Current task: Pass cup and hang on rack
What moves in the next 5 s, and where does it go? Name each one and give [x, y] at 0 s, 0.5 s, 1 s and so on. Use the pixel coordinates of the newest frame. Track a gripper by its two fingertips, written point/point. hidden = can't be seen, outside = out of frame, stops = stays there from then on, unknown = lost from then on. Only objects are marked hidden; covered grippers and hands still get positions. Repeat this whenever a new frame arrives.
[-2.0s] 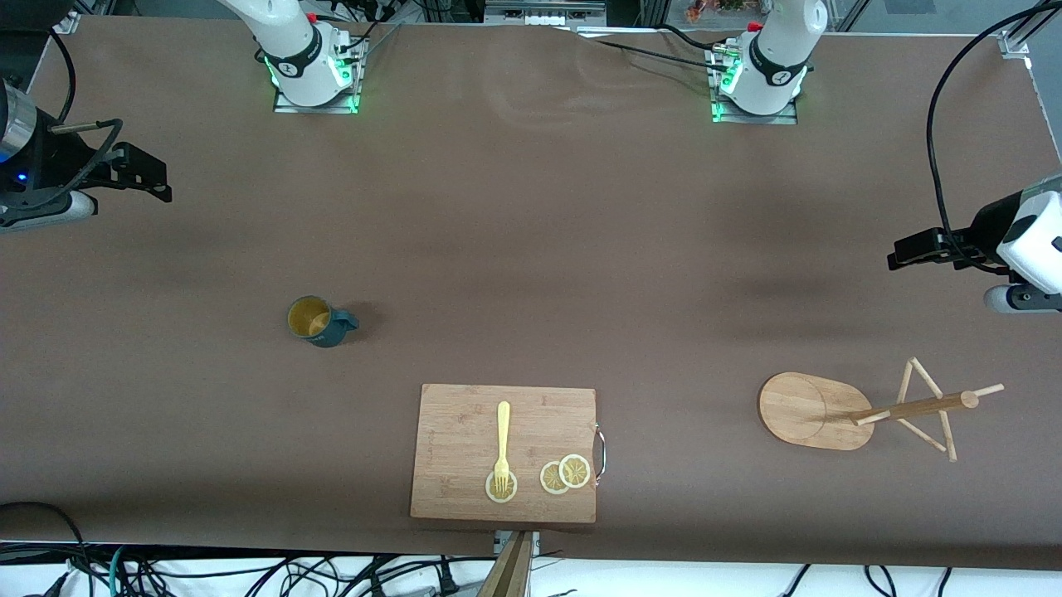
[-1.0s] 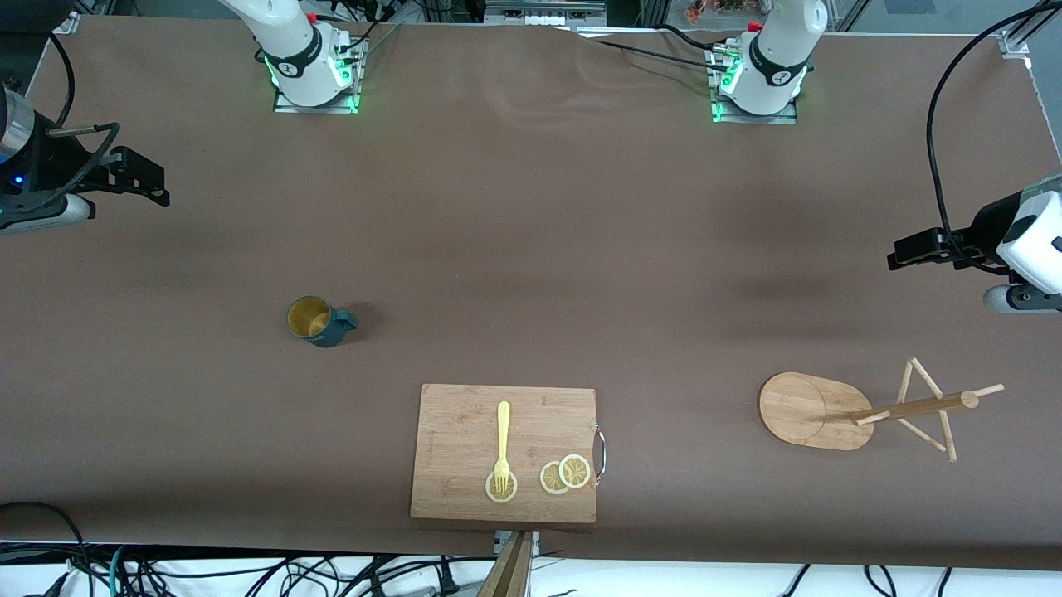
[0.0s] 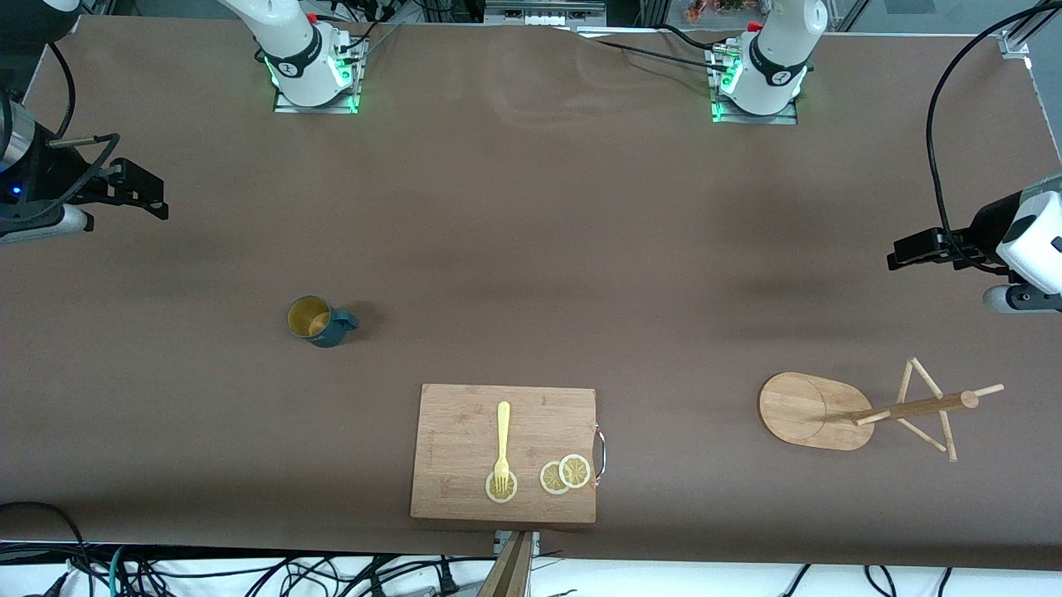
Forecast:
teal mug with yellow interior: [320, 322] [320, 322] [320, 322] [320, 322] [320, 322] [320, 322] [320, 322] [327, 320] [345, 315] [445, 299] [576, 279]
robot's right gripper: [96, 224]/[163, 213] [96, 225]/[163, 215] [96, 225]/[163, 215] [114, 234]/[180, 223] [185, 269]/[239, 259] [245, 317]/[292, 307] [256, 316]/[301, 307] [271, 321]/[303, 315] [313, 316]/[315, 316] [403, 302]/[405, 302] [549, 275]/[552, 275]

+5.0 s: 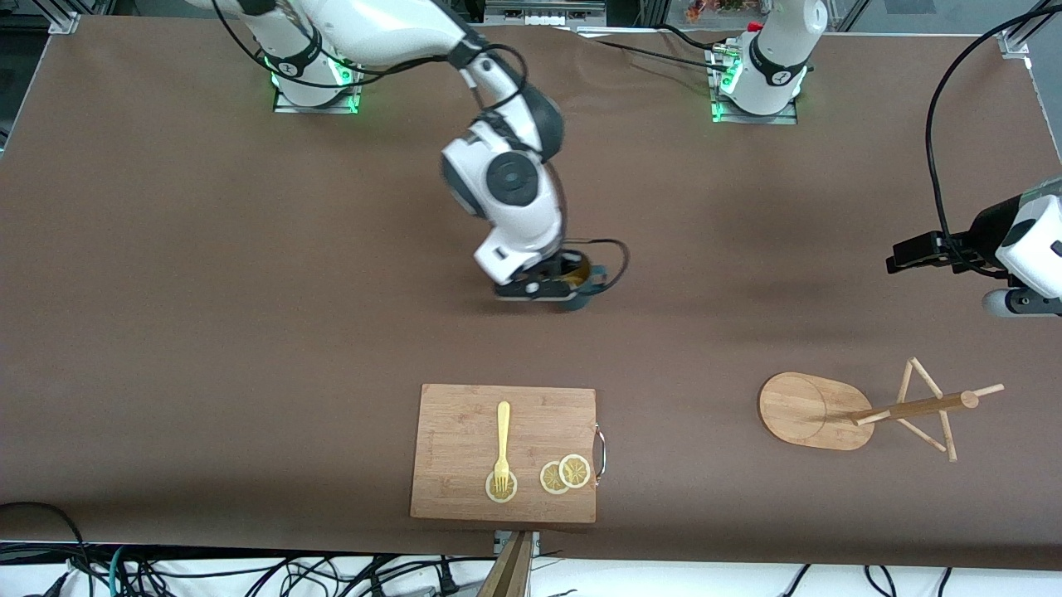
teal mug with yellow interior: [576, 279] [620, 264] stops
robot's left gripper: [889, 266]/[951, 266] [889, 266]/[951, 266] [888, 265]/[950, 265] [879, 260]/[940, 267] [841, 234]/[881, 278] [762, 235]/[771, 287] [716, 248]/[721, 297] [682, 248]/[688, 293] [668, 254]/[674, 296] [645, 256]/[653, 296] [641, 261]/[646, 293]
robot's right gripper: [549, 275]/[552, 275] [597, 255]/[599, 255] [594, 258]/[601, 258] [595, 258]/[606, 259] [542, 258]/[588, 264] [368, 273]/[427, 279] [172, 227]/[237, 220] [160, 226]/[223, 218] [134, 213]/[199, 206] [136, 206]/[200, 200] [134, 221]/[198, 217]

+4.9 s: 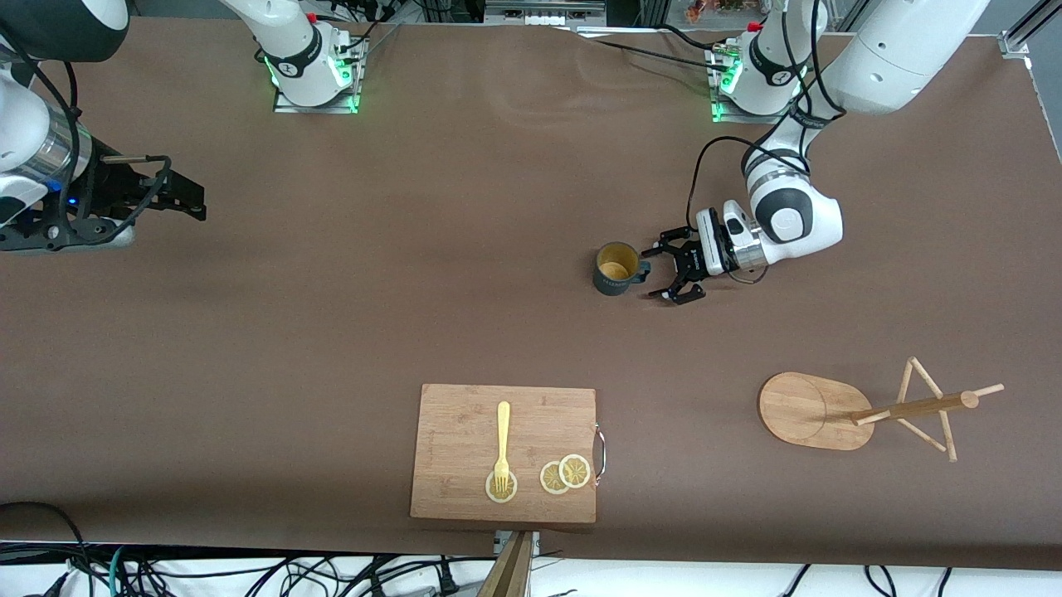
teal mug with yellow interior: [619, 269] [619, 269] [622, 273] [649, 273] [730, 257] [804, 257] [852, 282] [880, 315] [900, 343] [906, 358] [904, 364]
robot's left gripper: [643, 257]/[650, 296] [638, 271]/[641, 287] [641, 279]/[644, 288] [656, 271]/[659, 280] [732, 236]/[735, 245] [830, 232]/[829, 237] [870, 252]/[863, 254] [890, 289]/[882, 289] [909, 312]/[899, 312] [915, 332]/[904, 331] [914, 340]/[903, 339]

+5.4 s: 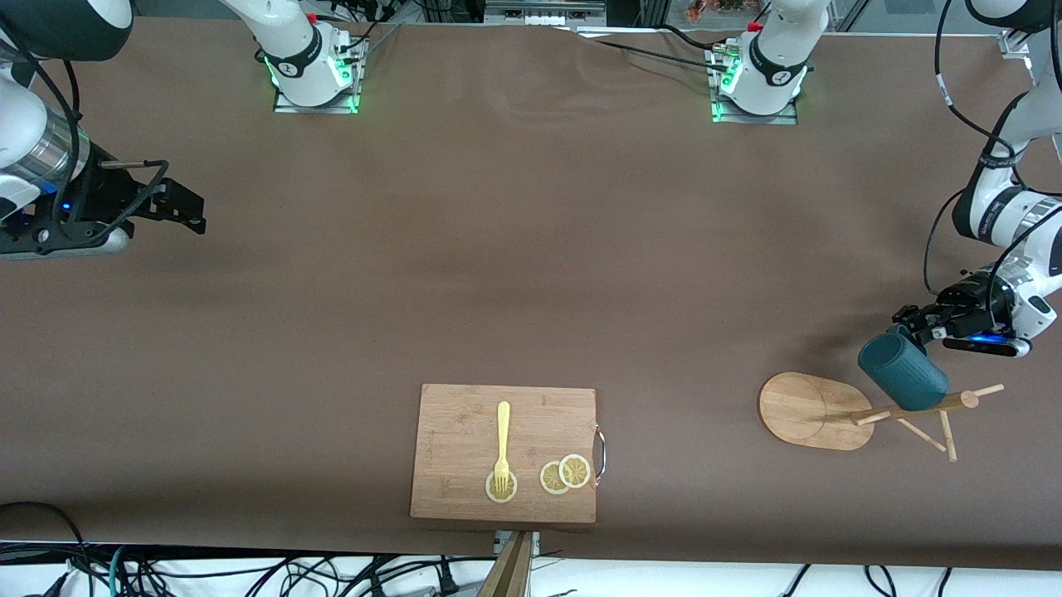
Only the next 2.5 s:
robot's left gripper: [920, 342]/[894, 338] [919, 302]/[880, 297] [911, 229]/[897, 230] [915, 220]/[938, 227] [919, 253]/[976, 266] [965, 239]/[1043, 250]

